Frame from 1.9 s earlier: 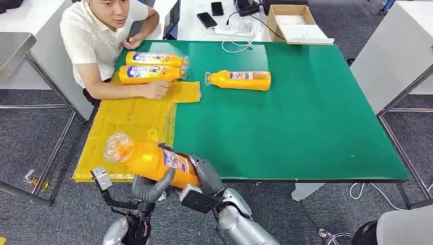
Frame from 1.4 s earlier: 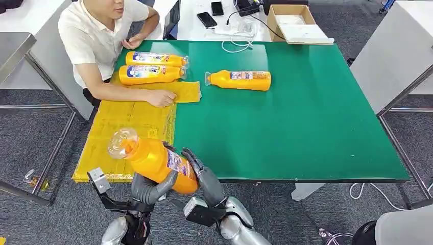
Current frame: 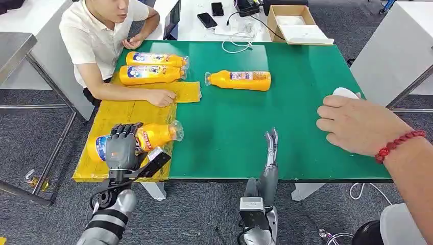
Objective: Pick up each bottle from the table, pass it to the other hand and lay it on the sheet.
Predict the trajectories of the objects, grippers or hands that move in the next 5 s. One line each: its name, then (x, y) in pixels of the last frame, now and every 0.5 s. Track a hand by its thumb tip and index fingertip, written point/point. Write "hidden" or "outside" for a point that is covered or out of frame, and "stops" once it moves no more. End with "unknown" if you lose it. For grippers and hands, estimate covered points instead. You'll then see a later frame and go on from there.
orange detergent bottle: (133, 141) (134, 142) (138, 143) (143, 144) (147, 145) (147, 145) (147, 143) (144, 134) (141, 126) (144, 110) (148, 93)
orange detergent bottle: (240, 81) (240, 81) (240, 81) (240, 81) (240, 81) (241, 83) (246, 96) (247, 117) (248, 139) stops
white device with round black base: (352, 114) (352, 124) hidden hidden hidden hidden hidden hidden (399, 74) (392, 81) (383, 91)
left robot hand: (145, 153)/(140, 124) (148, 151)/(142, 127) (158, 147)/(153, 125) (170, 143)/(165, 121) (179, 138)/(177, 118) (171, 139)/(161, 116) (159, 153)/(121, 122) (165, 158)/(129, 124) (171, 162)/(137, 125) (178, 162)/(147, 124) (185, 161)/(156, 122)
right robot hand: (252, 179)/(267, 133) (251, 176)/(267, 132) (251, 174)/(266, 132) (251, 173)/(266, 133) (252, 172)/(266, 133) (254, 174)/(271, 137) (258, 174)/(289, 140) (264, 169)/(282, 135) (271, 164)/(276, 130) (270, 160)/(273, 126) (267, 155)/(272, 124)
seated person's left hand (as seen in image): (172, 93)/(176, 97) (174, 92)/(178, 96) (175, 92)/(179, 96) (175, 93)/(179, 97) (170, 87)/(174, 89) (208, 76)/(215, 79) (213, 94)/(222, 92) (192, 105)/(199, 111) (170, 116)/(176, 130) (151, 121)/(155, 138) (133, 125)/(134, 142)
bystander's hand with red bracelet: (359, 95)/(325, 101) (360, 102)/(326, 109) (383, 95)/(357, 98) (410, 83)/(395, 81) outside outside outside outside (393, 81)/(378, 69) (384, 88)/(374, 75) (374, 97)/(368, 83)

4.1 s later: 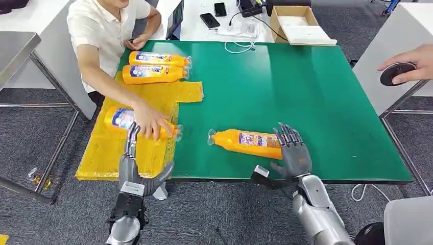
orange detergent bottle: (141, 124) (145, 107) (149, 89) stops
orange detergent bottle: (248, 143) (248, 142) (248, 141) (249, 139) (258, 127) (233, 134) (207, 141) (192, 146) (180, 150) (168, 154) (163, 156)
white device with round black base: (399, 74) (390, 83) (381, 93) (385, 95) (390, 85) hidden hidden hidden hidden hidden hidden
left robot hand: (172, 163)/(139, 126) (179, 162)/(148, 124) (187, 161)/(158, 122) (191, 165)/(164, 125) (194, 172)/(168, 129) (192, 173)/(170, 136) (189, 173)/(171, 144) (187, 171)/(172, 143) (184, 168)/(172, 139) (181, 164)/(172, 136) (181, 164)/(171, 141)
right robot hand: (272, 163)/(275, 129) (269, 159)/(273, 126) (267, 154)/(271, 123) (265, 153)/(272, 130) (266, 140)/(279, 130) (245, 153)/(254, 134) (225, 166)/(229, 138) (213, 172)/(213, 141) (203, 176)/(200, 143) (193, 181)/(187, 145) (198, 185)/(187, 150)
seated person's left hand (as seen in image): (166, 118)/(172, 134) (147, 122)/(151, 138) (129, 126)/(130, 143) stops
seated person's right hand (as seen in image): (133, 41)/(126, 41) (129, 38)/(124, 40) (124, 35)/(122, 39) (126, 35)/(122, 41) (127, 35)/(123, 39) (126, 33)/(122, 37) (125, 31)/(121, 36) stops
bystander's hand with red bracelet: (393, 81)/(378, 69) (382, 90)/(372, 77) (371, 99)/(367, 85) (371, 95)/(371, 83) (378, 80)/(380, 70) outside outside outside outside outside outside

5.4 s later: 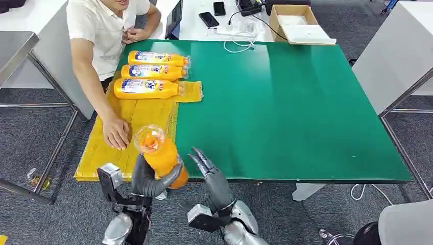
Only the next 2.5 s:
orange detergent bottle: (161, 157) (145, 150) (149, 143) (154, 142) (160, 144) (161, 145)
white device with round black base: hidden hidden (408, 131) (398, 134) (416, 133) hidden
left robot hand: (181, 164)/(169, 146) (161, 161)/(133, 138) (162, 155)/(160, 127) (169, 151)/(166, 127) (175, 157)/(174, 123) (188, 157)/(183, 125)
right robot hand: (204, 190)/(189, 154) (247, 177)/(268, 137) (252, 169)/(267, 127) (244, 166)/(256, 125) (243, 164)/(254, 124) (244, 163)/(255, 124)
seated person's left hand (as seen in image): (128, 125)/(128, 143) (120, 130)/(114, 143) (97, 138)/(99, 144) (102, 138)/(105, 143) (104, 137)/(107, 142) (105, 137)/(109, 142)
bystander's hand with red bracelet: outside (432, 169)/(430, 160) (419, 110)/(374, 111) (412, 110)/(365, 119) (427, 116)/(386, 119) outside

